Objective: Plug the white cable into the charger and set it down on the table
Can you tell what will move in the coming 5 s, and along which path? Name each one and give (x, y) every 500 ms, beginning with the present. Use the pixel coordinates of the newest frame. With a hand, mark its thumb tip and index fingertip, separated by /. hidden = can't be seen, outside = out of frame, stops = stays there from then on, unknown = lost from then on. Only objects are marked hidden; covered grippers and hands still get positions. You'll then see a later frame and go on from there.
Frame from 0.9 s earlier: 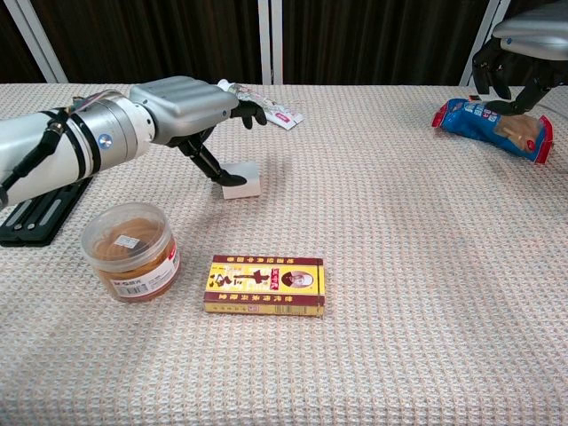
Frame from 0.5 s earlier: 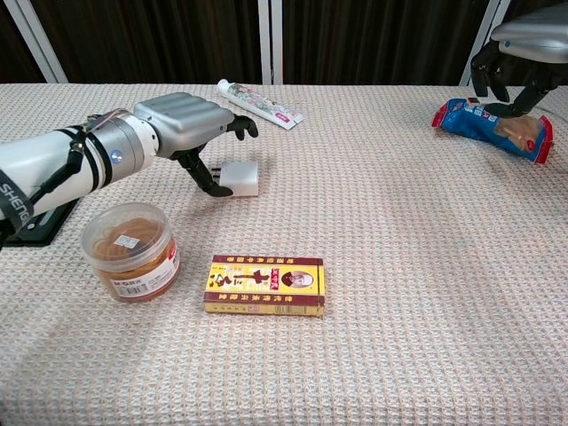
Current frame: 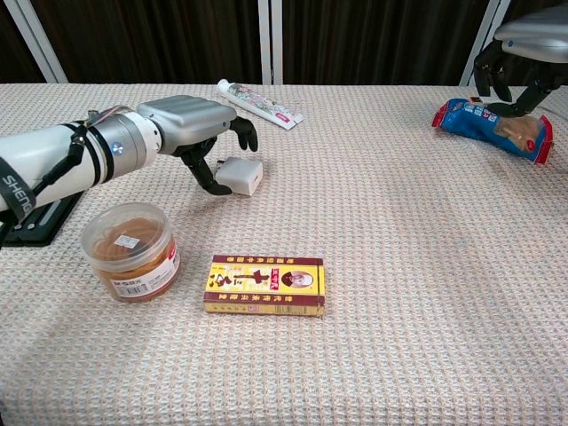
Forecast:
white charger: (240, 176) (240, 175) (240, 174) (240, 163) (240, 138) (241, 115) (248, 102) (259, 102) (259, 103) (258, 104) (257, 106)
white USB cable: (545, 108) (548, 109) (546, 110) (538, 126) (514, 154) (464, 169) (431, 181) (421, 190) (418, 192) (416, 192) (414, 193)
left robot hand: (231, 192)/(255, 150) (232, 186)/(251, 157) (234, 187)/(250, 158) (236, 178)/(249, 146) (239, 153)/(247, 121) (242, 130)/(246, 97) (249, 116)/(250, 83) (260, 116)/(261, 83) (261, 116)/(263, 83) (260, 118)/(262, 86) (261, 121)/(263, 88)
right robot hand: (487, 106)/(485, 95) (492, 108)/(489, 96) (489, 110)/(486, 98) (466, 114)/(463, 102) (413, 117)/(409, 106) (353, 113)/(351, 101) (312, 109)/(312, 97) (299, 109)/(299, 97) (292, 110)/(293, 98) (288, 111)/(288, 99) (284, 113)/(286, 101)

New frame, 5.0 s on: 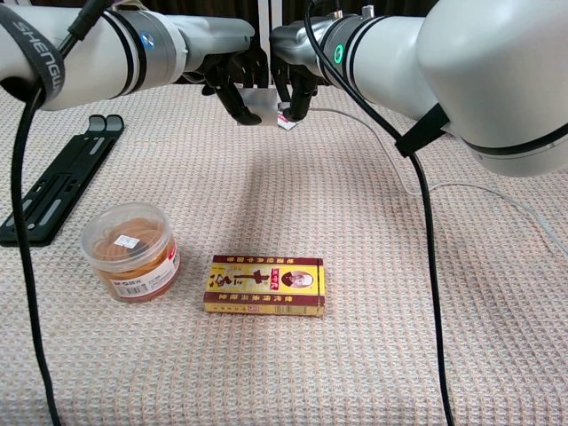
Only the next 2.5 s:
white charger: (257, 106) (269, 103) (261, 111) (232, 138) (226, 156) (226, 156)
left robot hand: (261, 121)/(263, 88) (271, 116)/(274, 84) (261, 125)/(269, 93) (223, 147)/(239, 115) (194, 145)/(217, 106) outside
right robot hand: (284, 113)/(286, 101) (302, 117)/(290, 93) (340, 124)/(315, 41) (450, 106)/(432, 12) (530, 117)/(525, 20) outside

